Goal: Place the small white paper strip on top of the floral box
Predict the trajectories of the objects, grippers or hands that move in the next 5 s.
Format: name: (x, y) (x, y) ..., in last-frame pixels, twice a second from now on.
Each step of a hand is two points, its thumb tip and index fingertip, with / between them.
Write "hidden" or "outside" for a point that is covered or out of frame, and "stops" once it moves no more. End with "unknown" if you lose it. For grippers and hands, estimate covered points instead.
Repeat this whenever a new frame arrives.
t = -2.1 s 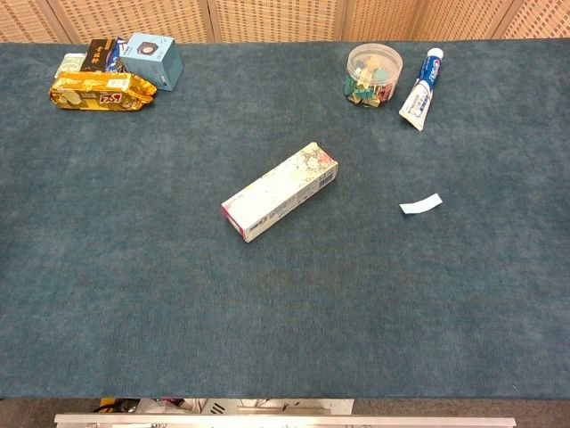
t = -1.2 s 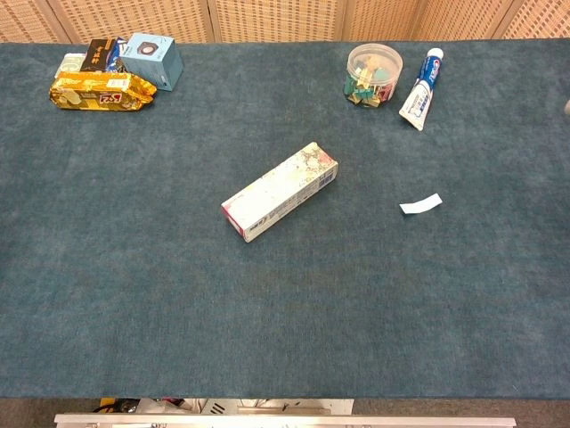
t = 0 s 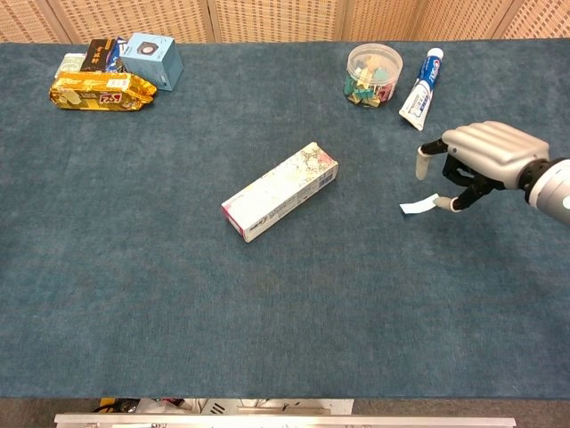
small white paper strip: (421, 205) (421, 205) (421, 205) (421, 205) (422, 203) (423, 202) (423, 202) (424, 203) (432, 206) (440, 208) (442, 202)
right robot hand: (436, 202)/(420, 177) (414, 217)/(404, 197) (407, 216)/(397, 197) (402, 216)/(394, 198) (405, 206)/(398, 192) (411, 197)/(405, 185) (411, 205)/(402, 181) (410, 206)/(403, 188) (416, 205)/(413, 193) (427, 201)/(426, 193) (432, 194)/(435, 189)

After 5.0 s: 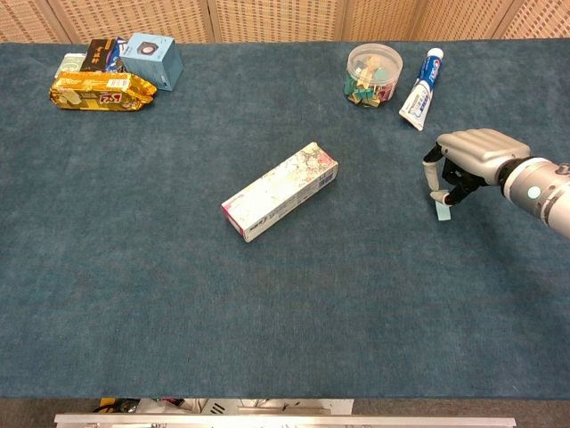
small white paper strip: (442, 202) (390, 181) (327, 170) (289, 169) (278, 177) (281, 177) (283, 175) stops
right robot hand: (432, 194)/(435, 189) (385, 171)/(389, 166) (325, 156)/(330, 151) (287, 153)/(292, 150) (274, 164)/(279, 160) (278, 164)/(283, 159) (280, 163)/(283, 157) (284, 165)/(279, 147) (288, 160)/(282, 108) (323, 120)/(322, 55) (440, 70)/(426, 56)

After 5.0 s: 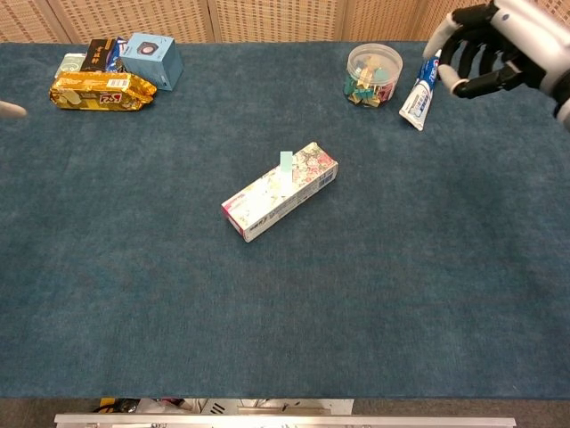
left robot hand: (0, 160)/(25, 113) (93, 172)/(148, 127) (171, 192)/(234, 161) (218, 203)/(278, 183) (227, 199)/(281, 180) (229, 201)/(282, 184) (231, 203)/(283, 187) (233, 207)/(286, 192) (235, 209)/(289, 193) stops
right robot hand: (440, 70)/(426, 56) (493, 52)/(477, 41) (498, 49)/(483, 39) (501, 44)/(486, 35) (509, 43)/(495, 29) (518, 42)/(504, 23) (525, 40)/(512, 18) (530, 38)/(516, 16) (538, 37)/(522, 15) (547, 36)/(531, 14) (554, 35)/(539, 13)

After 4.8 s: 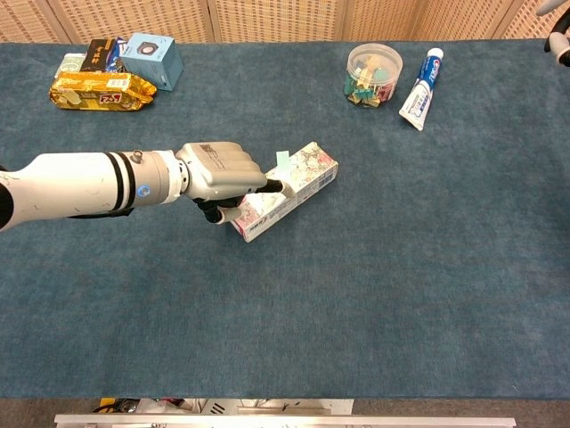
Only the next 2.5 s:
left robot hand: (240, 212)/(293, 195) (238, 206)/(290, 191) (233, 205)/(286, 190) (230, 204)/(282, 188) (229, 208)/(281, 193) (210, 176)/(265, 148)

